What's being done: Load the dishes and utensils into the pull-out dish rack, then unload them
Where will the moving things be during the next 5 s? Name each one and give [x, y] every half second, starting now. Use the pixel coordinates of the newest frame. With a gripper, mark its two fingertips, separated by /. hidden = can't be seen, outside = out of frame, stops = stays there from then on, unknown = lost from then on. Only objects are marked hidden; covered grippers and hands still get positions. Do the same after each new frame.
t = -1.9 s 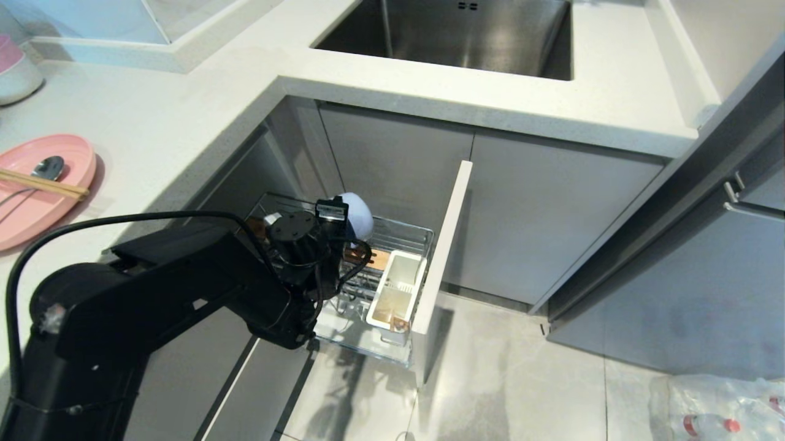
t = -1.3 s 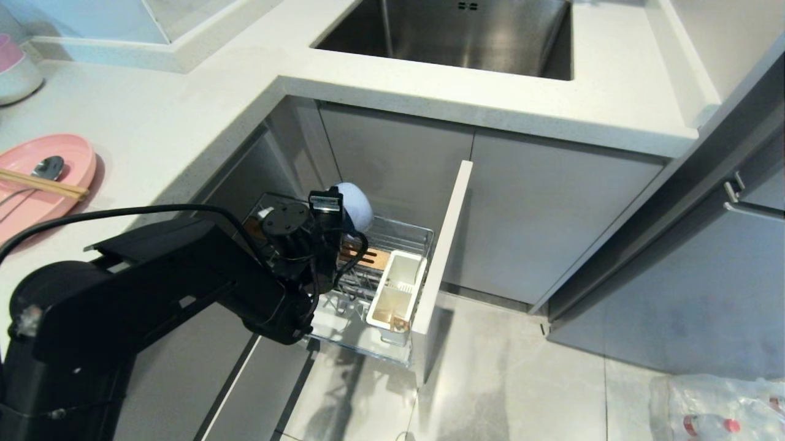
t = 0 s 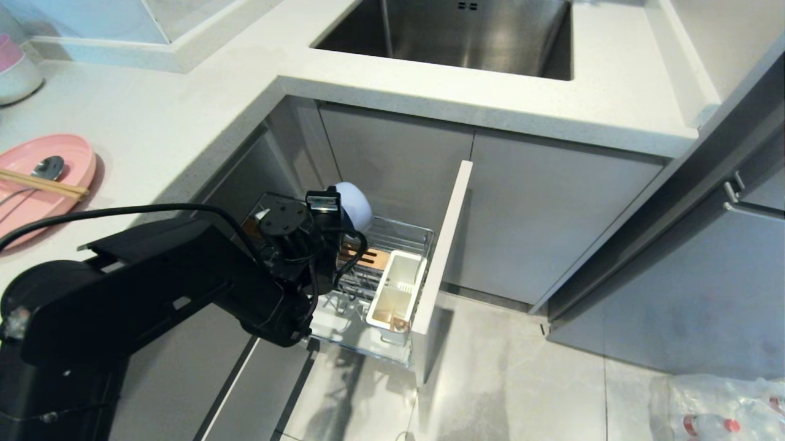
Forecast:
blue bowl: [346, 207] [346, 206] [352, 211] [351, 212] [359, 210] [357, 202] [357, 204] [359, 210] [360, 214] [360, 220] [357, 224]
robot's left gripper: [335, 187]/[335, 187] [335, 187]/[334, 186] [341, 191]/[341, 190] [341, 191]/[341, 191] [351, 189]/[351, 188] [346, 176]/[346, 175] [345, 183]/[345, 182] [349, 191]/[349, 190] [351, 196]/[351, 195] [353, 203]/[353, 202] [354, 212]/[354, 194]

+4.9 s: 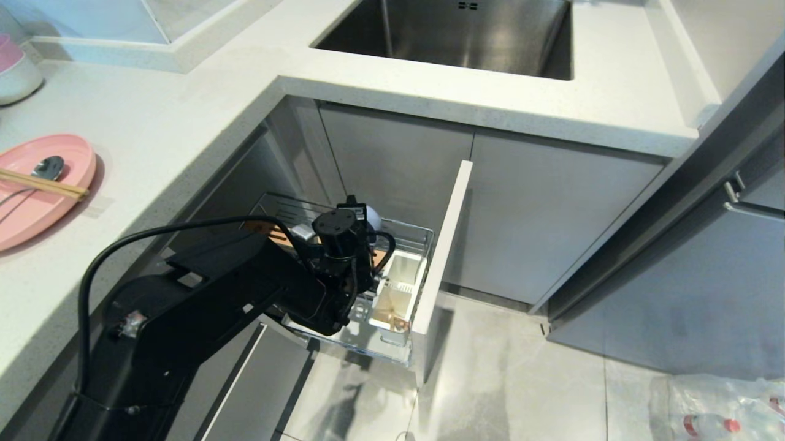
robot's left gripper: [354, 210]/[354, 195] [355, 213]/[356, 180] [349, 201]/[352, 159] [343, 175]/[348, 151] [341, 139]/[341, 138] [327, 125]/[328, 125] [242, 84]/[244, 83] [104, 23]/[106, 22] outside outside outside

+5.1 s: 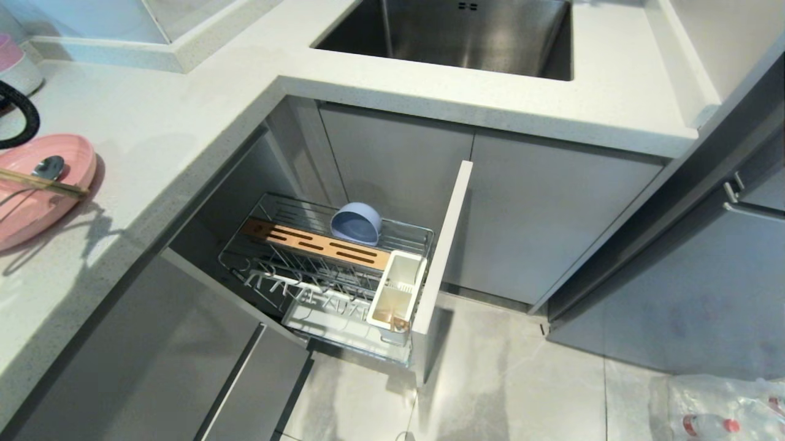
wooden chopsticks: [38, 183] [38, 183] [38, 183] [38, 183] [38, 183] [38, 183] [38, 183] [38, 183] [36, 182] [24, 177] [12, 171]
robot's left gripper: outside [5, 207]/[7, 206] outside outside outside/[17, 98] outside/[47, 139] [3, 220]/[59, 155] [2, 213]/[64, 151] [4, 221]/[73, 163] [18, 210]/[60, 174] [34, 191]/[39, 187]

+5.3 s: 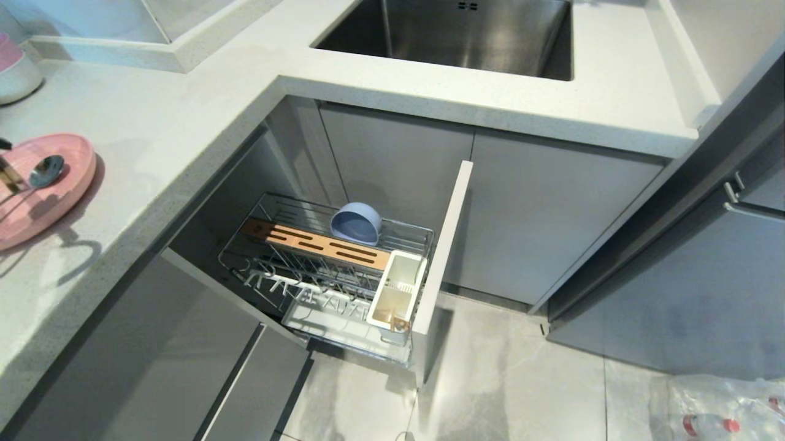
wooden chopsticks: [4, 168] hidden [69, 96] [204, 239] [277, 316] [308, 332] [314, 342] [329, 336] [344, 329] [355, 327] [363, 327]
robot's left gripper: outside/[1, 147] [5, 45]/[10, 36] [99, 122]/[101, 112] [256, 234]/[261, 226] [314, 319]/[320, 312] [332, 337]/[338, 331] [331, 361]/[336, 355] [340, 342]/[344, 338] [356, 334]/[360, 331] [362, 336]/[367, 333] [370, 335]/[374, 332]

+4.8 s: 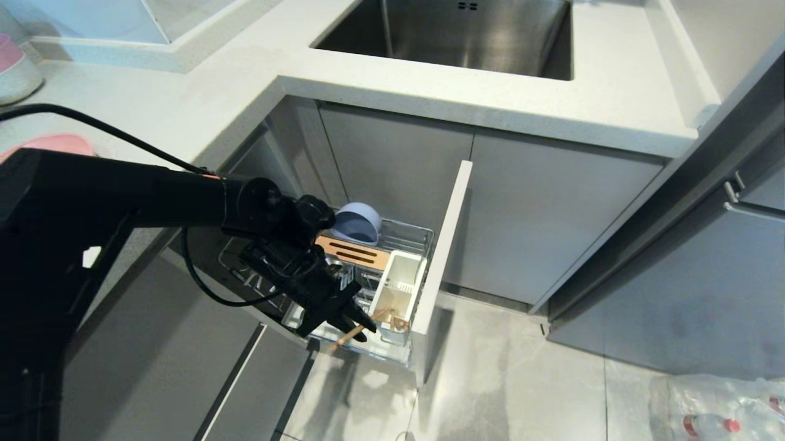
wooden chopsticks: [359, 328] [368, 326] [376, 323] [377, 323] [383, 319] stops
robot's left gripper: [367, 335]/[371, 332] [376, 330]/[380, 327] [379, 333]/[383, 330] [382, 335]/[385, 332] [369, 342]/[395, 324] [357, 334]/[397, 306] [344, 316]/[390, 283] [348, 279]/[351, 276] [281, 213]/[282, 211] [59, 103]/[60, 101] outside

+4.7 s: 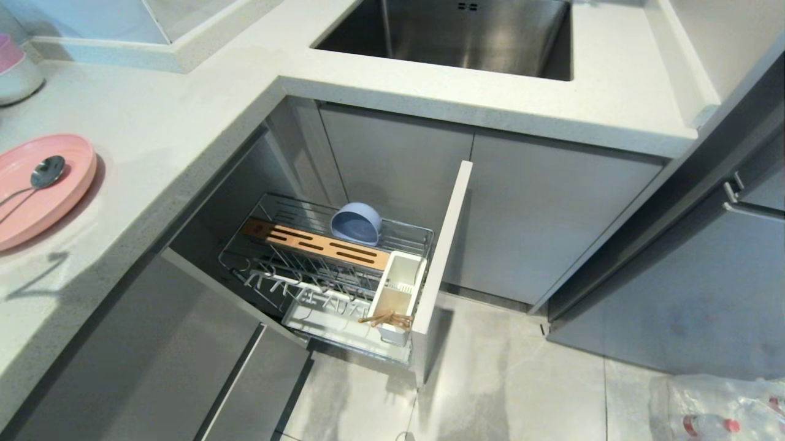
metal spoon: [31, 185] [31, 185] [31, 185] [31, 185] [31, 185] [31, 185] [30, 185] [22, 185] [14, 185] [13, 169] [1, 123]
robot's left gripper: outside outside outside outside outside outside outside/[11, 221] outside/[22, 223] outside outside outside

